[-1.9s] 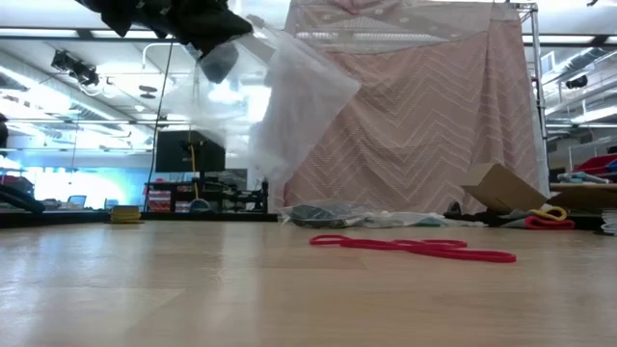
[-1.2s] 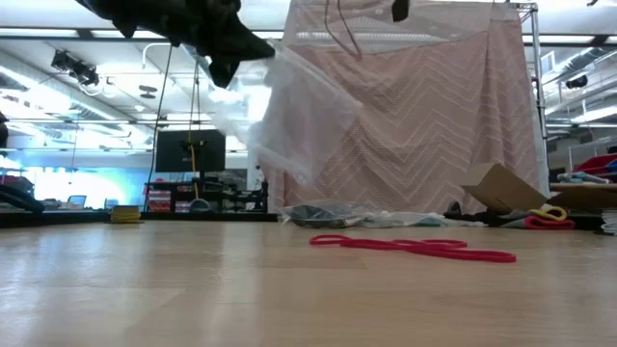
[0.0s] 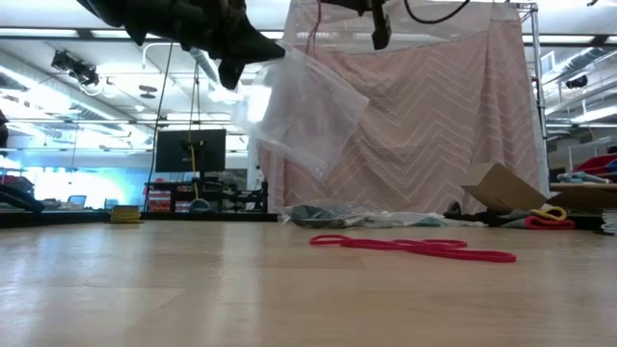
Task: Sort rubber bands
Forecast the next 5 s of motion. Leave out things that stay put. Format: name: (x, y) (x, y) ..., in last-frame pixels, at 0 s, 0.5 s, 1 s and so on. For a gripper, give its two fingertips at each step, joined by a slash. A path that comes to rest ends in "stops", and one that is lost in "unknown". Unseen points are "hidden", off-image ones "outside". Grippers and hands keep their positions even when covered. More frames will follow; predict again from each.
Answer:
clear plastic zip bag: (300, 110) (300, 110) (300, 111) (300, 111) (300, 111) (299, 111) (296, 112) (292, 114) (291, 116) (295, 119) (306, 124)
red rubber band: (314, 34) (318, 34) (321, 35) (322, 36) (324, 42) (327, 48) (329, 52) (324, 47) (325, 41) (333, 48) (333, 56)
robot's left gripper: (285, 55)/(285, 55) (282, 62)/(282, 62) (284, 59)/(284, 59) (285, 54)/(285, 54) (285, 54)/(285, 54) (288, 45)/(288, 45) (283, 56)/(283, 56) (282, 58)/(282, 58) (281, 60)/(281, 60) (280, 71)/(280, 71) (292, 80)/(292, 80)
robot's right gripper: outside outside outside outside outside (323, 19)/(323, 19) (331, 35)/(331, 35) outside outside (323, 1)/(323, 1) (331, 20)/(331, 20)

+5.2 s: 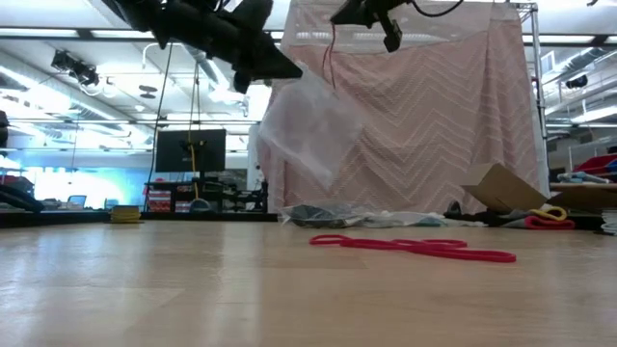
clear plastic zip bag: (311, 125) (320, 125) (322, 121) (332, 103) (326, 107) (327, 108) (327, 106) (301, 84) (275, 61) (262, 74) (265, 108)
red rubber band: (330, 58) (328, 51) (336, 51) (341, 53) (341, 68) (345, 75) (350, 78) (333, 75) (317, 72) (303, 81) (312, 109)
robot's left gripper: (301, 76)/(301, 76) (311, 77)/(311, 77) (312, 74)/(312, 74) (318, 51)/(318, 51) (315, 59)/(315, 59) (316, 58)/(316, 58) (317, 56)/(317, 56) (318, 49)/(318, 49) (302, 55)/(302, 55) (290, 47)/(290, 47) (282, 37)/(282, 37)
robot's right gripper: (332, 21)/(332, 21) (331, 11)/(331, 11) (331, 12)/(331, 12) (331, 16)/(331, 16) (332, 39)/(332, 39) (343, 60)/(343, 60) (346, 68)/(346, 68) (342, 74)/(342, 74) (292, 46)/(296, 71) (292, 50)/(297, 76) (287, 50)/(291, 69)

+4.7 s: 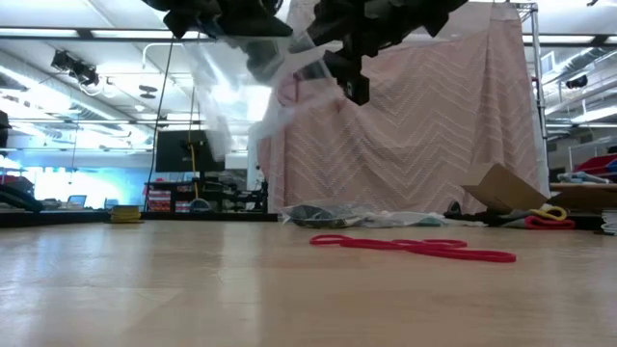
clear plastic zip bag: (260, 89) (268, 120) (266, 141) (278, 133) (286, 117) stops
red rubber band: (298, 88) (321, 123) (317, 147) (327, 137) (350, 126) (354, 123) (354, 122) (354, 122) (354, 122) (338, 113) (340, 102)
robot's left gripper: (292, 35)/(292, 34) (283, 52)/(283, 52) (276, 72)/(276, 72) (284, 37)/(284, 37) (288, 45)/(288, 45) stops
robot's right gripper: (292, 54)/(297, 75) (309, 85)/(315, 102) (305, 61)/(309, 76) (360, 34)/(363, 42) (394, 95)/(398, 101) (384, 124)/(389, 133) (394, 136)/(398, 142) (402, 144)/(406, 150) (385, 132)/(389, 139) (360, 90)/(360, 90) (346, 59)/(347, 59)

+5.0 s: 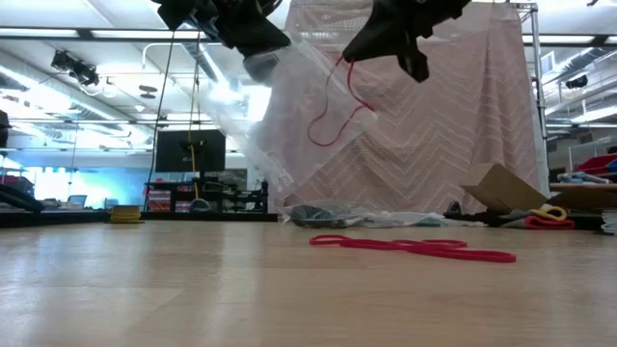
clear plastic zip bag: (285, 114) (286, 100) (286, 87) (286, 73) (272, 66) (282, 71) (286, 64) (289, 88) (292, 111) (280, 135) (212, 161)
red rubber band: (340, 102) (321, 99) (301, 96) (281, 93) (265, 95) (288, 94) (279, 87) (283, 115) (288, 143) (276, 172) (199, 200)
robot's left gripper: (288, 44)/(288, 44) (293, 35)/(293, 35) (298, 20)/(298, 20) (297, 22)/(297, 22) (295, 27)/(295, 27) (303, 26)/(303, 26) (311, 18)/(311, 18) (316, 15)/(316, 15) (293, 56)/(293, 56) (291, 60)/(291, 60) (224, 110)/(224, 110)
robot's right gripper: (346, 59)/(347, 59) (342, 54)/(342, 54) (313, 51)/(313, 51) (311, 19)/(312, 36) (291, 16)/(292, 37) (291, 14)/(293, 36) (293, 15)/(294, 37) (295, 17)/(296, 39) (305, 17)/(307, 38) (347, 8)/(347, 30) (365, 63)/(367, 85)

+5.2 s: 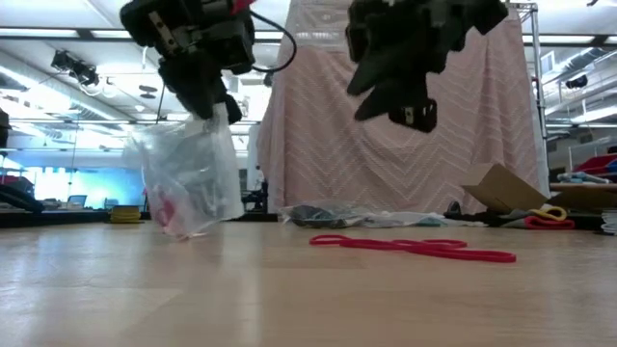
clear plastic zip bag: (185, 172) (191, 165) (199, 162) (241, 145) (284, 129) (301, 123) (311, 120) (322, 116) (327, 110) (330, 103) (334, 96)
red rubber band: (169, 212) (176, 214) (185, 214) (230, 196) (275, 177) (296, 170) (312, 165) (327, 161) (331, 154) (332, 146) (334, 138)
red rubber band: (413, 249) (413, 249) (413, 249) (373, 153) (334, 57) (329, 42) (334, 48) (338, 54) (342, 62) (345, 72) (348, 81)
robot's left gripper: (208, 118)/(208, 118) (207, 101)/(207, 101) (217, 97)/(217, 97) (240, 86)/(240, 86) (276, 56)/(276, 56) (306, 61)/(306, 61) (306, 74)/(306, 74) (313, 63)/(313, 63) (318, 50)/(318, 50) (316, 47)/(316, 47) (317, 43)/(317, 43)
robot's right gripper: (353, 96)/(358, 116) (364, 182)/(371, 195) (374, 245)/(380, 253) (348, 134)/(348, 134) (334, 31)/(334, 31) (328, 19)/(328, 19) (331, 8)/(331, 8) (339, 26)/(339, 26) (347, 42)/(347, 42) (348, 44)/(348, 44) (350, 49)/(350, 49)

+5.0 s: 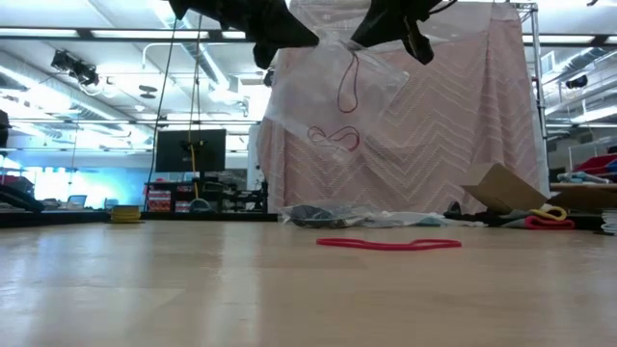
clear plastic zip bag: (334, 96) (334, 96) (334, 96) (334, 96) (329, 104) (301, 134) (287, 52) (272, 22) (255, 14) (241, 14) (245, 68)
red rubber band: (334, 138) (334, 137) (334, 137) (335, 137) (327, 146) (291, 175) (280, 87) (272, 53) (264, 40) (256, 39) (250, 109)
red rubber band: (348, 81) (347, 92) (347, 102) (345, 113) (332, 130) (296, 165) (282, 77) (274, 42) (266, 29) (258, 29) (254, 100)
red rubber band: (389, 244) (389, 244) (389, 244) (389, 244) (389, 244) (389, 244) (389, 244) (394, 242) (400, 239) (393, 212) (376, 89)
robot's left gripper: (317, 43)/(317, 43) (318, 41)/(318, 41) (318, 41)/(318, 41) (318, 41)/(318, 41) (318, 39)/(318, 39) (292, 76)/(292, 76) outside outside outside outside (229, 6)/(229, 6)
robot's right gripper: (350, 49)/(350, 49) (350, 48)/(350, 48) (350, 48)/(350, 48) (350, 47)/(350, 47) (351, 47)/(351, 47) (355, 40)/(359, 50) (374, 104)/(378, 117) (358, 216)/(365, 225) (368, 274)/(370, 275) (372, 186)/(372, 186) (379, 49)/(379, 49)

